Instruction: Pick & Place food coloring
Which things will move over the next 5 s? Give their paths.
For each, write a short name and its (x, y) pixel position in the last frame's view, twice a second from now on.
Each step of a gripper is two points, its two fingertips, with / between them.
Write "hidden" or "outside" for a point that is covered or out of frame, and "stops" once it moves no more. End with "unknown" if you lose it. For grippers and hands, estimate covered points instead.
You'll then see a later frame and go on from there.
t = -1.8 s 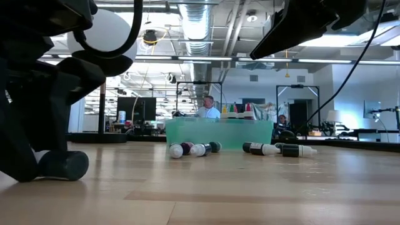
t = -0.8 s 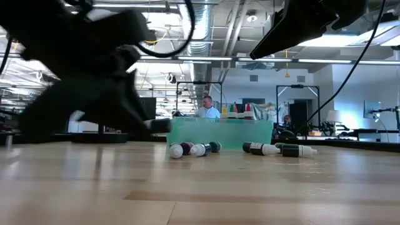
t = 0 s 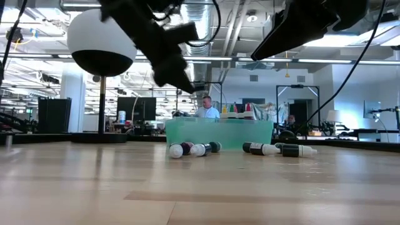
dark food coloring bottle with white cap: (194, 88) (191, 95) (189, 100) hidden hidden hidden hidden hidden hidden hidden hidden
black food coloring bottle with white cap: (299, 151) (299, 151) (299, 151) (299, 151) (299, 151) (299, 151) (299, 151) (299, 151) (299, 151) (299, 151) (254, 103)
robot's left gripper: (191, 90)/(192, 92) (191, 99)/(192, 101) (191, 100)/(192, 103) (194, 103)/(195, 105) (192, 106)/(191, 107) (178, 105)/(173, 107) (161, 83)/(150, 87) (161, 83)/(151, 87) (159, 86)/(149, 90) stops
robot's right gripper: (256, 58)/(252, 59) (257, 61)/(253, 61) (257, 61)/(254, 62) (276, 82)/(273, 82) (299, 83)/(294, 85) (305, 114)/(301, 113) (300, 135)/(298, 133) (296, 150)/(293, 146) (294, 165)/(293, 162) (295, 162)/(293, 160) (254, 104)/(253, 104)

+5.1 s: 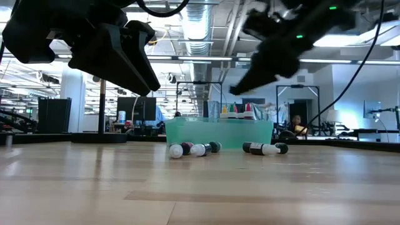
black food coloring bottle with white cap: (241, 90) (212, 111) hidden hidden hidden hidden hidden hidden hidden hidden hidden
dark food coloring bottle with white cap: (176, 151) (176, 151) (176, 151) (176, 151) (177, 151) (176, 150) (176, 150) (179, 148) (188, 134) (196, 113) (197, 104)
robot's left gripper: (157, 88)/(148, 92) (155, 92)/(145, 97) (156, 91)/(147, 96) (168, 104)/(157, 111) (180, 143)/(167, 150) (178, 146)/(165, 152) (171, 156)/(161, 160) (170, 159)/(163, 162) (184, 135)/(179, 138) (195, 103)/(193, 107) (190, 104)/(190, 107)
robot's right gripper: (234, 94)/(235, 93) (206, 113)/(208, 112) (203, 114)/(206, 113) (216, 87)/(218, 86) (262, 48)/(260, 49) (283, 30)/(280, 32) (288, 28)/(285, 30) (286, 49)/(284, 50) (285, 54)/(283, 54) stops

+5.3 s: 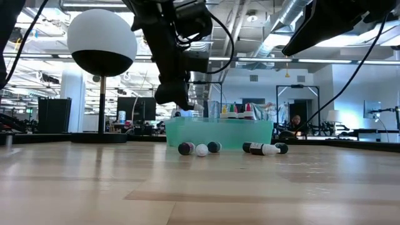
green-label food coloring bottle: (281, 148) (281, 148) (281, 148) (281, 148) (281, 148) (281, 148) (281, 148) (283, 148) (289, 148) stops
robot's left gripper: (187, 105)/(186, 109) (184, 99)/(183, 106) (168, 56)/(165, 56) (128, 73)/(121, 72) (128, 69)/(122, 70) (128, 68)/(123, 69) (128, 69)/(123, 69) (130, 66)/(125, 66) (128, 69)/(123, 70) stops
robot's right gripper: (286, 55)/(284, 54) (280, 69)/(279, 67) (275, 70)/(275, 68) (271, 70)/(273, 70) (276, 107)/(282, 107) (274, 122)/(281, 124) (273, 123)/(283, 125) (269, 151)/(281, 150) (273, 155)/(282, 152) (288, 159)/(292, 154) (298, 164)/(299, 161)

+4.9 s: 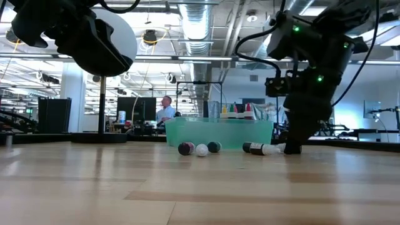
green-label food coloring bottle: (288, 148) (286, 149) (286, 149) (265, 131) (239, 109) (212, 86) (204, 104) hidden hidden hidden hidden
robot's left gripper: (128, 68)/(123, 69) (128, 69)/(122, 69) (128, 69)/(122, 70) (128, 69)/(122, 70) (127, 69)/(122, 70) (127, 69)/(122, 70) (126, 70)/(121, 72) (126, 71)/(121, 72) (129, 66)/(124, 66) (157, 83)/(150, 86) (183, 121)/(186, 122)
robot's right gripper: (298, 164)/(299, 160) (296, 163)/(296, 161) (295, 163)/(295, 161) (287, 150)/(285, 148) (251, 114)/(250, 113) (212, 91)/(214, 89) (204, 105)/(206, 104) (203, 109)/(208, 106) (211, 93)/(214, 88) (247, 102)/(247, 95) (271, 98)/(272, 91)

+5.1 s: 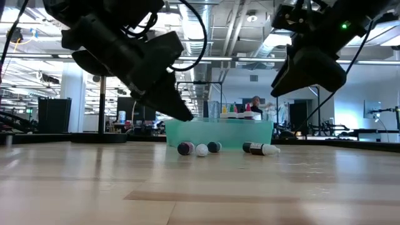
pink-label food coloring bottle: (186, 148) (186, 148) (186, 148) (186, 148) (186, 148) (186, 148) (186, 148) (186, 148) (188, 141) (191, 101) hidden
robot's left gripper: (186, 120)/(190, 119) (187, 126)/(193, 125) (189, 129)/(195, 129) (188, 130)/(194, 129) (188, 138)/(194, 139) (179, 149)/(182, 152) (178, 148)/(181, 151) (179, 149)/(180, 151) (181, 146)/(183, 147) (186, 96)/(187, 97) (189, 101)/(191, 102)

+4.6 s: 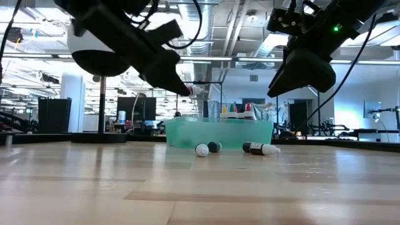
black food coloring bottle with white cap: (264, 149) (264, 149) (264, 149) (264, 149) (264, 149) (264, 149) (264, 149) (264, 149) (264, 149) (260, 145) (238, 121)
robot's left gripper: (186, 93)/(188, 94) (188, 104)/(190, 104) (186, 103)/(192, 105) (179, 86)/(179, 86) (171, 66)/(166, 67) (168, 70)/(164, 71) (167, 74)/(162, 75) (165, 77)/(160, 79) (163, 79)/(159, 81) stops
robot's right gripper: (269, 95)/(270, 89) (269, 95)/(270, 89) (266, 95)/(268, 90) (262, 103)/(263, 99) (251, 111)/(253, 107) (259, 119)/(262, 115) (255, 123)/(257, 121) (256, 140)/(259, 139) (262, 155)/(264, 151) (264, 155)/(265, 153) (256, 147)/(256, 145)

